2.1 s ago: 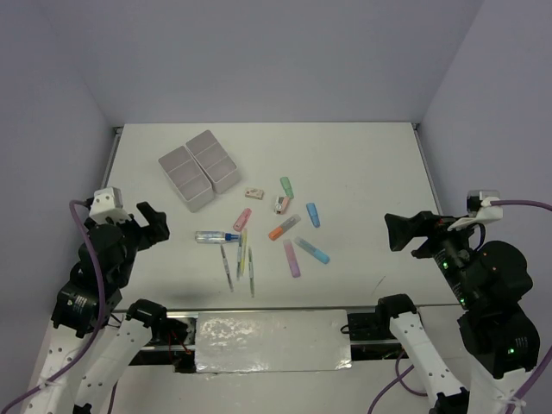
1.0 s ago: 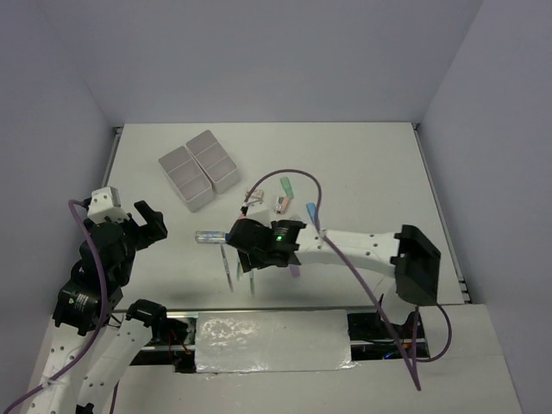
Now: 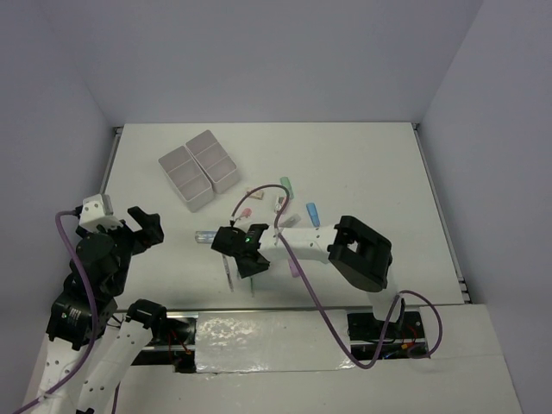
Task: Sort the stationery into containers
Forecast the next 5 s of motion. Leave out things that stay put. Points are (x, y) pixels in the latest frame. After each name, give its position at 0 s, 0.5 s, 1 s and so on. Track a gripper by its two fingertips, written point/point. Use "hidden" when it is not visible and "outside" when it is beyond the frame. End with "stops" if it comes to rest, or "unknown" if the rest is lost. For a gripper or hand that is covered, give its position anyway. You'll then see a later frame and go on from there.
green pen: (251, 272) (254, 268) (265, 265) (261, 236) (244, 237) (237, 238) (229, 228) (213, 201) hidden hidden hidden
robot's left gripper: (125, 224)/(157, 214) (125, 224)/(157, 214) (158, 216)/(187, 213) (209, 220)/(227, 221) (228, 221)/(240, 224) (237, 223)/(244, 224) (235, 216)/(237, 216) (204, 176)/(207, 176) (163, 131)/(166, 129) (168, 126)/(171, 124) (168, 137)/(171, 135)
robot's right gripper: (249, 272)/(258, 269) (254, 271)/(256, 271) (264, 263)/(266, 263) (260, 236)/(262, 236) (243, 239)/(244, 238) (236, 241)/(238, 240) (226, 246)/(250, 233) (283, 229)/(308, 219) (280, 241)/(306, 227) (269, 246)/(293, 230) (267, 242)/(290, 226)

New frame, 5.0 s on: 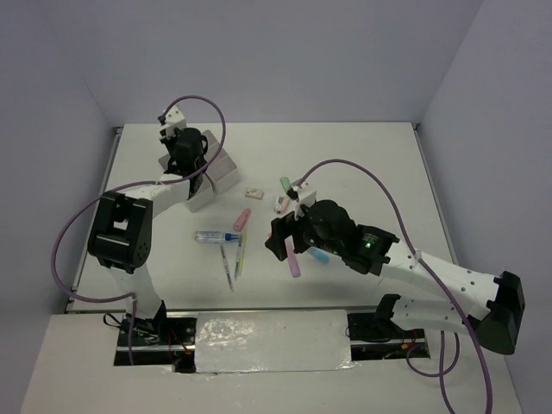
yellow pen: (243, 252) (243, 252) (243, 252) (243, 252) (244, 252) (248, 252) (252, 252) (257, 252) (272, 257) (257, 238) (241, 239)
robot's left gripper: (168, 138)/(172, 136) (153, 148)/(178, 134) (161, 168)/(188, 154) (147, 217)/(178, 210) (144, 222)/(175, 215) (144, 222)/(175, 215) (144, 221)/(175, 214) (150, 221)/(181, 215) (211, 239)/(229, 234) (232, 229)/(244, 226) (246, 226)/(247, 225)
robot's right gripper: (266, 242)/(290, 227) (252, 235)/(279, 225) (250, 241)/(270, 238) (241, 243)/(256, 241) (240, 248)/(255, 245) (243, 250)/(256, 247) (252, 251)/(258, 249) (260, 255)/(260, 255) (272, 255)/(272, 255) (256, 238)/(256, 238) (243, 241)/(243, 241)

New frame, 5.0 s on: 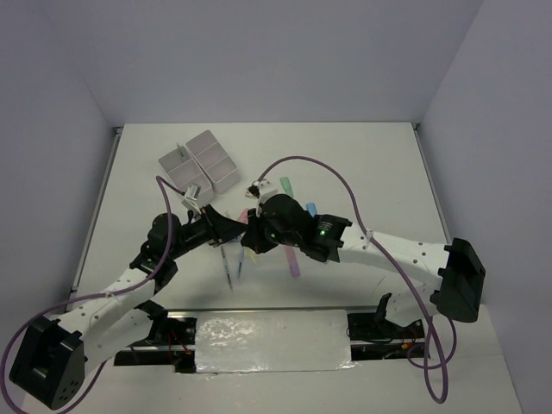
yellow pen: (241, 239) (210, 199) hidden hidden hidden (185, 151) stops
blue pen: (241, 257) (241, 257) (241, 257) (241, 257) (241, 257) (241, 257) (241, 257) (241, 257) (256, 259) (261, 256) (261, 246)
robot's left gripper: (245, 226)/(248, 225) (225, 190)/(228, 190) (153, 153)/(156, 150) (157, 130)/(160, 128) (153, 145)/(175, 133) (135, 122)/(162, 102) (140, 186)/(171, 176) (155, 211)/(185, 206) (156, 211)/(186, 207) (202, 229)/(223, 227) (232, 227)/(246, 228)
robot's right gripper: (243, 241)/(243, 241) (241, 247)/(265, 236) (262, 253)/(284, 243) (262, 265)/(282, 253) (263, 265)/(282, 251) (243, 250)/(269, 244) (237, 250)/(264, 248) (239, 251)/(260, 250) (254, 255)/(260, 254) (266, 265)/(268, 265) (260, 240)/(261, 240)

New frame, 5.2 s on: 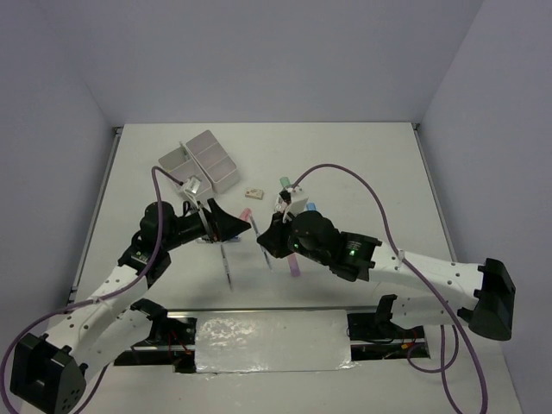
green pen: (185, 154) (185, 154) hidden hidden hidden hidden (170, 166) stops
yellow pen: (185, 151) (185, 151) hidden hidden hidden hidden (167, 166) stops
blue pen: (260, 242) (256, 242) (227, 192) hidden hidden hidden hidden hidden hidden hidden hidden
purple-grey pen: (227, 267) (227, 267) (227, 267) (227, 267) (227, 267) (227, 267) (227, 267) (227, 265) (236, 268) (254, 260) (259, 246)
robot's left gripper: (237, 224)/(249, 224) (257, 225)/(260, 225) (238, 184)/(240, 184) (156, 131)/(159, 130) (155, 131)/(159, 129) (141, 147)/(166, 129) (144, 175)/(174, 160) (140, 217)/(171, 206) (137, 217)/(168, 206) (184, 229)/(207, 222) (231, 223)/(242, 221)
robot's right gripper: (259, 238)/(260, 238) (253, 237)/(254, 237) (267, 234)/(292, 224) (301, 236)/(326, 228) (290, 246)/(315, 234) (272, 248)/(298, 235) (231, 252)/(250, 243) (224, 266)/(240, 258) (233, 267)/(236, 265) (263, 272)/(263, 272) (261, 242)/(261, 242)

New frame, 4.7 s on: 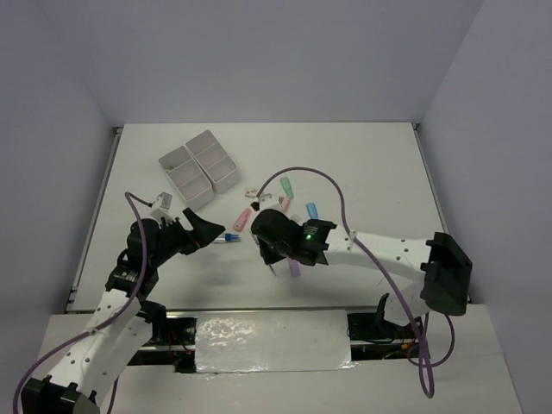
purple-grey pen: (263, 253) (255, 242) (252, 235) (219, 188) hidden hidden hidden hidden hidden hidden hidden
robot's left gripper: (207, 234)/(223, 227) (242, 226)/(252, 224) (248, 217)/(249, 217) (220, 173)/(223, 172) (150, 128)/(153, 126) (147, 133)/(150, 131) (137, 145)/(162, 129) (199, 123)/(230, 122) (192, 213)/(220, 203) (190, 249)/(207, 225) (203, 243)/(216, 222)
robot's right gripper: (264, 253)/(264, 253) (255, 237)/(255, 237) (252, 237)/(252, 237) (265, 232)/(292, 223) (282, 248)/(309, 239) (281, 247)/(308, 237) (282, 244)/(309, 236) (278, 249)/(304, 241) (277, 248)/(303, 241) (277, 249)/(303, 243) (282, 252)/(307, 245)

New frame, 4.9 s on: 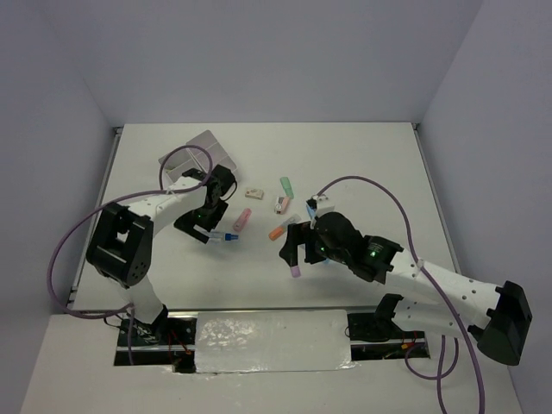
clear bottle with blue cap: (216, 237) (213, 245) (222, 250) (224, 246) (224, 241) (226, 241) (240, 243) (265, 264) (275, 273) (278, 275) (281, 274)
robot's left gripper: (203, 242)/(216, 220) (204, 249)/(209, 240) (213, 257)/(219, 247) (214, 246)/(220, 236) (218, 239)/(223, 229) (221, 241)/(227, 232) (215, 242)/(233, 224) (231, 217)/(257, 222) (267, 253)/(271, 278) (279, 271)/(279, 285) (287, 267)/(287, 278)
robot's right gripper: (281, 252)/(306, 246) (282, 254)/(306, 246) (259, 267)/(278, 255) (240, 261)/(258, 248) (234, 261)/(249, 248) (229, 257)/(234, 251) (235, 252)/(239, 247) (275, 271)/(277, 264) (289, 288)/(290, 281) (292, 281)/(293, 274) (285, 276)/(292, 243)

